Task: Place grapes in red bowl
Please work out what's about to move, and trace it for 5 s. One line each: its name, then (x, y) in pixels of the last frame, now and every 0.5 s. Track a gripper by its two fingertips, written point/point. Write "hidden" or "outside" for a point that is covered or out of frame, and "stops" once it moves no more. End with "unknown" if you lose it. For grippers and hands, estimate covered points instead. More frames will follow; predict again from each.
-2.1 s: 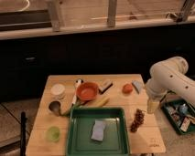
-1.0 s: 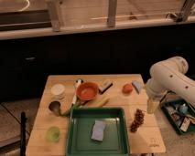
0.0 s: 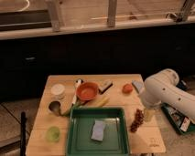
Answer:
bunch of dark red grapes: (137, 120) (137, 120) (137, 120) (137, 120) (137, 120) (137, 120) (137, 120) (136, 120) (136, 120) (135, 119) (133, 118)
robot's right gripper: (147, 121)/(140, 99) (146, 125)/(137, 104) (145, 128)/(135, 107) (144, 130)/(134, 109) (143, 131)/(133, 110) (142, 132)/(132, 112) (140, 132)/(131, 114) (138, 130)/(132, 118) (136, 125)/(134, 121) (135, 120)/(134, 119) (133, 120)/(132, 118)

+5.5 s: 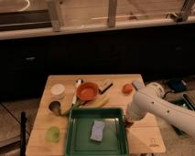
bunch of dark red grapes: (131, 117) (128, 116) (125, 117) (126, 123) (128, 128) stops
robot's right gripper: (130, 121)/(128, 118) (127, 122)/(124, 118) (124, 123)/(121, 119) (120, 124)/(117, 120) (117, 123)/(115, 120) (114, 124)/(112, 120) (116, 124)/(114, 119) (120, 126)/(112, 114) (140, 128)/(125, 108) (141, 129)/(127, 109) (138, 133)/(128, 112)

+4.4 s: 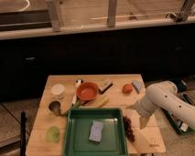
bunch of dark red grapes: (129, 129) (129, 129) (129, 129) (129, 130) (129, 131) (131, 131) (137, 128) (139, 122) (141, 117) (139, 115) (134, 114)
robot's right gripper: (142, 129)/(127, 109) (139, 132)/(128, 111) (135, 136)/(127, 114) (130, 138)/(124, 117) (127, 136)/(125, 124) (130, 129)/(130, 128) (133, 126)/(133, 125) (135, 121)/(135, 120) (137, 116)/(136, 115) (136, 113)/(136, 112) (129, 113)/(129, 112)

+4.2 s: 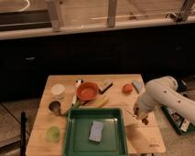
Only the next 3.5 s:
bunch of dark red grapes: (141, 115) (137, 114) (133, 113) (128, 112) (124, 111) (120, 110) (116, 109) (112, 107)
robot's right gripper: (137, 114)/(136, 113) (132, 114)/(132, 112) (128, 114)/(127, 112) (121, 114)/(121, 113) (118, 115)/(116, 113) (114, 117)/(113, 114) (111, 115)/(109, 113) (109, 109)/(108, 108)

